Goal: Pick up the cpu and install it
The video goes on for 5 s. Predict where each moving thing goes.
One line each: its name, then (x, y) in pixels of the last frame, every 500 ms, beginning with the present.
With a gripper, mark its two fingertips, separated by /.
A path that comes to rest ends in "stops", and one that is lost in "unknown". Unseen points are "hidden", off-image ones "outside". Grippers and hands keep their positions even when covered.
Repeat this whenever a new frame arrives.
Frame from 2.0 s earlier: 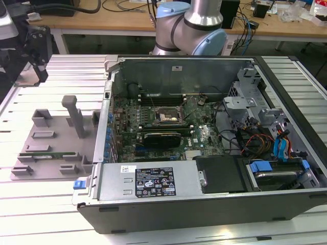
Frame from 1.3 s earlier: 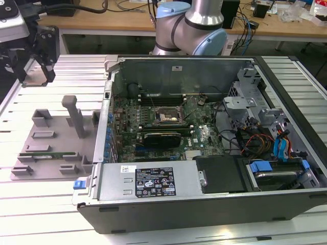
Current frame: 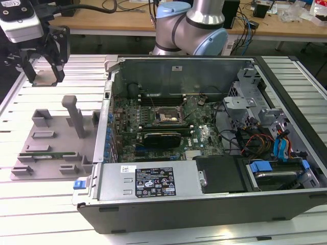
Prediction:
square silver CPU: (45, 79) (48, 79) (52, 79) (56, 79) (59, 79) (63, 79) (66, 78) (68, 78) (72, 78) (75, 78) (78, 78)
gripper: (62, 80)/(39, 81) (65, 80)/(42, 81) (68, 80)/(45, 81) (73, 80)/(50, 81) (76, 80)/(54, 81) (79, 80)/(57, 81) (82, 80)/(60, 81) (84, 80)/(62, 81) (88, 80)/(66, 81) (91, 80)/(68, 81) (93, 80)/(71, 81)

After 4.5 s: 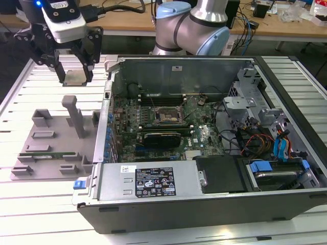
square silver CPU: (75, 78) (78, 78) (80, 78) (83, 78) (85, 78) (87, 78) (89, 78) (91, 78) (93, 78) (95, 78) (97, 78)
gripper: (91, 80)/(68, 81) (93, 80)/(71, 81) (95, 80)/(73, 81) (98, 80)/(76, 81) (100, 80)/(78, 81) (103, 80)/(81, 81) (105, 80)/(83, 81) (106, 80)/(84, 81) (107, 80)/(85, 81) (109, 80)/(87, 81) (111, 80)/(89, 81)

